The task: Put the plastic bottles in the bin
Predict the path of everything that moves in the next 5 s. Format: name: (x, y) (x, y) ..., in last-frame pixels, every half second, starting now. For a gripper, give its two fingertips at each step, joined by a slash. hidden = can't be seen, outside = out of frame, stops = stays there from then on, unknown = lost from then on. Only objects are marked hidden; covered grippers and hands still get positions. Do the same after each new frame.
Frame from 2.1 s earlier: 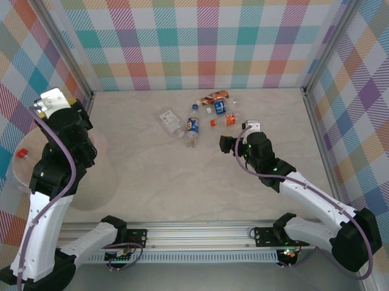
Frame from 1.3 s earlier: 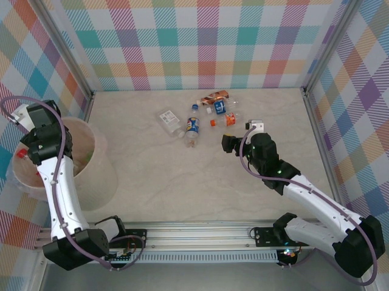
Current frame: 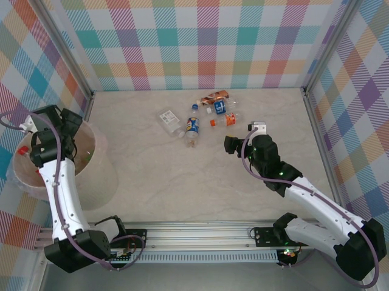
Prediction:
clear square bottle with white label: (171, 123) (171, 123) (171, 123) (171, 123) (174, 124) (176, 129) (176, 146) (176, 148) (176, 152) stops
Pepsi bottle with blue cap: (193, 126) (193, 126) (193, 126) (193, 126) (195, 126) (198, 126) stops
robot's left gripper: (55, 141)/(68, 118) (95, 106)/(114, 89) (148, 106)/(170, 96) (159, 116)/(178, 109) (158, 124)/(175, 115) (158, 129)/(176, 120) (148, 147)/(167, 138) (161, 133)/(181, 134) (168, 147)/(186, 147) (164, 146)/(184, 152) (165, 144)/(183, 153)
robot's right gripper: (229, 136)/(251, 136) (231, 135)/(253, 136) (236, 139)/(258, 141) (239, 143)/(262, 144) (240, 143)/(264, 143) (240, 144)/(263, 143) (237, 145)/(260, 145) (236, 146)/(258, 146) stops

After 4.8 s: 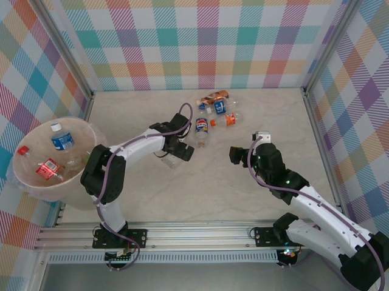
clear square bottle with white label: (176, 155) (176, 154) (169, 140) hidden (49, 121) (37, 156) (69, 164) (71, 164) hidden hidden hidden
robot's left gripper: (167, 145)/(186, 154) (168, 147)/(184, 157) (160, 134)/(176, 141) (95, 110)/(118, 106) (38, 143)/(61, 131) (31, 178)/(53, 156) (53, 166)/(72, 143) (62, 158)/(79, 135) (96, 133)/(111, 115) (139, 121)/(157, 110) (138, 120)/(156, 111)
robot's right gripper: (234, 147)/(256, 147) (235, 147)/(257, 146) (232, 146)/(253, 145) (222, 146)/(243, 142) (219, 142)/(240, 138) (215, 139)/(235, 134) (215, 139)/(235, 134) (216, 138)/(237, 134) (212, 135)/(232, 136) (224, 117)/(242, 125) (228, 112)/(241, 124)

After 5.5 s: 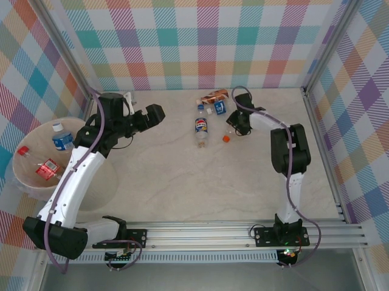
bottle with orange label and cap: (234, 127) (234, 129) (231, 127) (228, 125) (214, 124) (199, 124) (132, 103) (68, 113) (76, 144) (81, 151) (82, 152)
robot's left gripper: (145, 122)/(163, 113) (172, 132)/(190, 127) (210, 140)/(224, 143) (225, 137)/(238, 145) (231, 139)/(238, 144) (197, 135)/(207, 138) (138, 119)/(152, 118) (79, 125)/(94, 120) (77, 140)/(89, 134) (69, 142)/(95, 128) (79, 150)/(100, 133)
robot's right gripper: (232, 122)/(239, 128) (235, 138)/(243, 143) (234, 126)/(239, 131) (228, 121)/(232, 125) (228, 120)/(234, 127) (241, 113)/(253, 124) (242, 120)/(256, 133) (239, 122)/(254, 135) (237, 124)/(252, 136) (236, 125)/(251, 136) (236, 127)/(252, 138)

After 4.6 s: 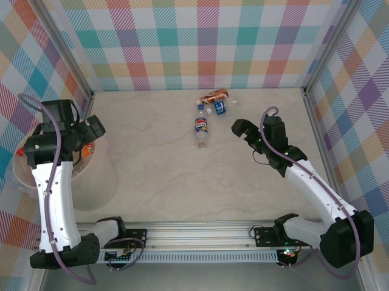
Pepsi bottle with blue cap: (201, 126) (201, 126) (201, 126) (201, 126) (201, 126) (201, 126) (200, 126) (185, 124) (138, 114) (91, 103) (57, 107)
robot's left gripper: (68, 141)/(94, 127) (81, 149)/(102, 132) (120, 127)/(140, 116) (167, 120)/(190, 115) (188, 121)/(208, 120) (192, 122)/(209, 121) (194, 125)/(204, 125) (186, 118)/(196, 118) (157, 106)/(168, 106) (94, 97)/(110, 95) (50, 118)/(65, 114)
robot's right gripper: (236, 125)/(251, 136) (236, 127)/(252, 138) (235, 127)/(252, 137) (241, 128)/(258, 137) (242, 131)/(260, 140) (244, 133)/(262, 142) (243, 135)/(261, 143) (235, 135)/(251, 138) (216, 138)/(231, 137) (213, 134)/(227, 133) (212, 134)/(228, 133)

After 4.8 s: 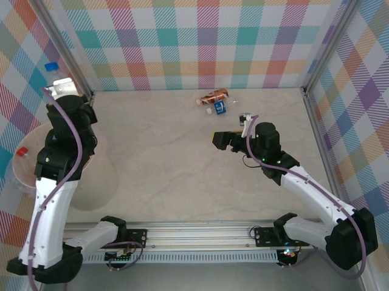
Pepsi bottle with blue cap: (63, 97) (47, 123) (64, 152) (63, 157) (63, 162) stops
small bottle with blue label and white cap: (222, 107) (222, 107) (222, 107) (222, 107) (222, 107) (222, 107) (222, 107) (222, 107) (222, 109) (222, 110) (218, 119)
robot's left gripper: (58, 101)/(75, 97) (43, 131)/(59, 122) (38, 137)/(62, 117) (58, 154)/(77, 134) (68, 135)/(87, 115) (131, 112)/(151, 101) (153, 112)/(172, 104) (153, 118)/(172, 111) (153, 119)/(172, 111) (153, 120)/(172, 113) (175, 126)/(194, 126)
robot's right gripper: (212, 134)/(227, 133) (212, 135)/(227, 134) (211, 133)/(226, 131) (211, 132)/(227, 131) (213, 130)/(230, 130) (221, 122)/(238, 126) (236, 107)/(249, 120) (234, 98)/(243, 113) (231, 91)/(237, 105) (229, 97)/(234, 105) (229, 101)/(235, 107)

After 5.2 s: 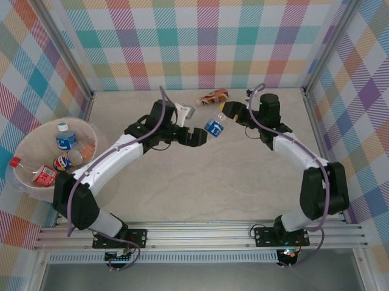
small bottle with blue label and white cap: (216, 125) (206, 136) (204, 135) (186, 131) (102, 120) (66, 138) (66, 138) (66, 139) (66, 139) (63, 139) (61, 139)
robot's left gripper: (189, 132)/(207, 137) (203, 131)/(217, 140) (208, 132)/(216, 139) (185, 125)/(196, 129) (83, 111)/(101, 104) (54, 138)/(67, 125) (45, 159)/(60, 137) (52, 139)/(69, 116) (53, 142)/(69, 119) (88, 122)/(107, 104) (116, 108)/(139, 96)
robot's right gripper: (221, 107)/(228, 111) (209, 117)/(215, 118) (206, 117)/(212, 118) (217, 106)/(230, 109) (225, 108)/(243, 113) (224, 111)/(241, 116) (224, 111)/(242, 115) (222, 113)/(240, 117) (223, 113)/(241, 117) (225, 114)/(243, 119) (224, 110)/(240, 118)

